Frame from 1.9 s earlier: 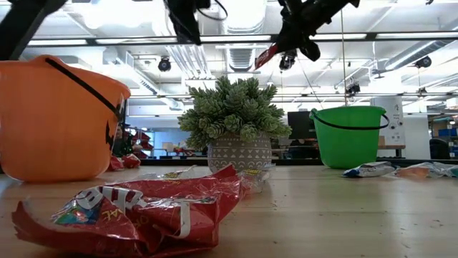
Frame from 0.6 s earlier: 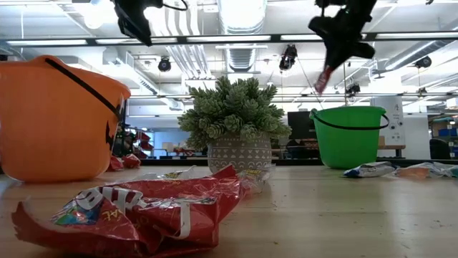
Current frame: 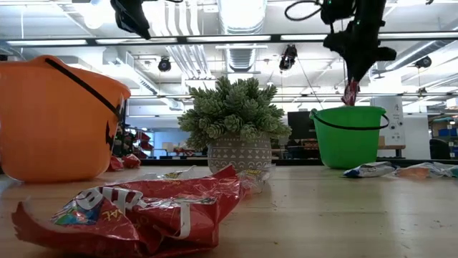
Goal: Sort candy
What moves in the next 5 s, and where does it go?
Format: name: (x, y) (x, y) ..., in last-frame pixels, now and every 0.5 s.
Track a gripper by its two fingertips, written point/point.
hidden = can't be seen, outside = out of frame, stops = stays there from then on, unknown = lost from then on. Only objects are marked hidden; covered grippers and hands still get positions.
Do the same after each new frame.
small red candy packet: (351, 93) (352, 98) (352, 103) hidden hidden hidden hidden hidden hidden hidden hidden
robot's left gripper: (148, 38)/(147, 30) (148, 38)/(147, 30) (148, 38)/(147, 30) (148, 38)/(147, 30) (147, 39)/(146, 31) (147, 39)/(146, 31) (145, 44)/(145, 38) (146, 45)/(146, 39) (148, 48)/(148, 42) (152, 56)/(152, 51) (152, 50)/(151, 44)
robot's right gripper: (352, 88)/(353, 88) (356, 102)/(357, 102) (355, 101)/(355, 101) (351, 100)/(353, 101) (349, 100)/(356, 102) (342, 93)/(349, 95) (334, 82)/(341, 84) (324, 64)/(329, 67) (314, 57)/(319, 61) (314, 57)/(319, 61) (309, 44)/(313, 50)

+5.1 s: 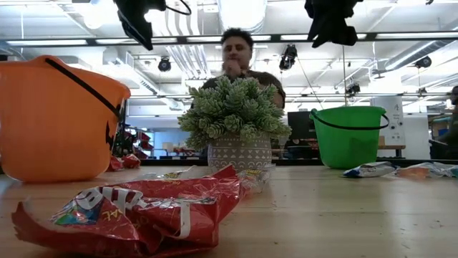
robot's left gripper: (150, 49)/(148, 42) (142, 37)/(137, 28) (131, 9)/outside outside outside outside outside outside outside outside outside
robot's right gripper: (309, 41)/(312, 47) (304, 17)/(308, 26) outside/(315, 6) outside/(292, 4) outside outside outside/(288, 24) (260, 5)/(283, 39) (255, 38)/(285, 79) (234, 15)/(268, 65) outside/(278, 56)

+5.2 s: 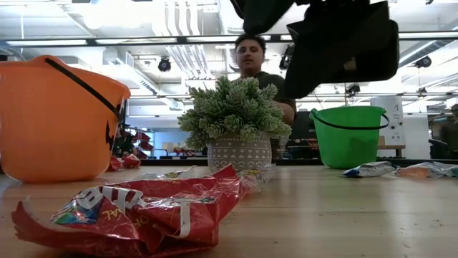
red Skittles bag: (136, 214) (136, 214) (136, 214) (140, 216) (125, 201) (111, 182) (162, 216) (162, 216) (162, 217) (165, 219) (176, 221)
robot's right gripper: outside/(282, 59) (207, 52)/(249, 109) (193, 122)/(242, 162) (184, 172)/(235, 204) (204, 168)/(204, 168) outside (228, 62)/(228, 63) (210, 52)/(242, 88) (203, 119)/(246, 151) (178, 154)/(226, 182) (204, 193)/(214, 198)

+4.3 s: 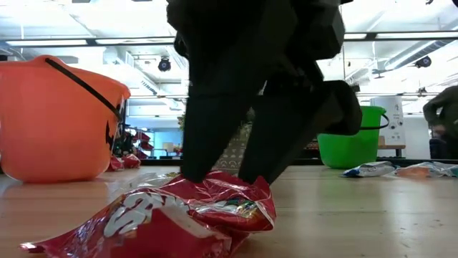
red Skittles bag: (162, 218) (172, 220) (182, 222) (75, 77) (206, 100) (242, 46) (277, 19) (312, 42) (342, 83) (351, 106) hidden
robot's left gripper: outside outside outside outside outside outside outside outside (121, 2)/outside (126, 11)/(130, 6) (132, 16)/(135, 12)
robot's right gripper: (190, 130)/(234, 162) (185, 186)/(226, 206) (206, 183)/(207, 184) (130, 25)/(130, 25) (214, 69)/(214, 69) (245, 49)/(245, 49) (284, 7)/(284, 7) (307, 39)/(307, 39) (343, 80)/(343, 80) (350, 104)/(351, 104) (343, 102)/(344, 103)

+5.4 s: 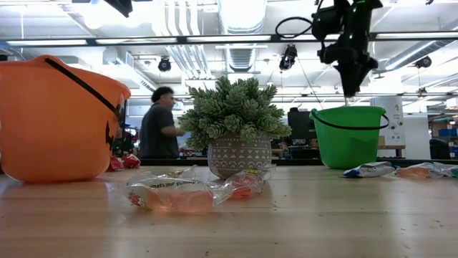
teal gummy in clear wrapper: (449, 171) (449, 171) (449, 171) (449, 171) (449, 171) (449, 171) (449, 171) (439, 149) (426, 122) (390, 83) (318, 26)
robot's left gripper: (129, 18)/(132, 14) (114, 11)/(115, 7) (104, 4)/outside (101, 1)/outside outside outside outside outside outside outside outside
robot's right gripper: (347, 97)/(351, 97) (362, 63)/(367, 68) (398, 72)/(404, 77) (435, 106)/(445, 112) (436, 117)/(447, 125) outside outside outside outside (369, 72)/(369, 72) (312, 21)/(312, 21)

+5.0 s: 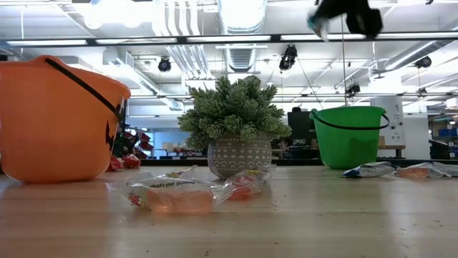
robot's left gripper: outside outside outside outside outside outside outside outside outside outside (112, 13)/(111, 13)
robot's right gripper: (312, 21)/(312, 21) outside outside outside outside outside outside outside outside outside outside

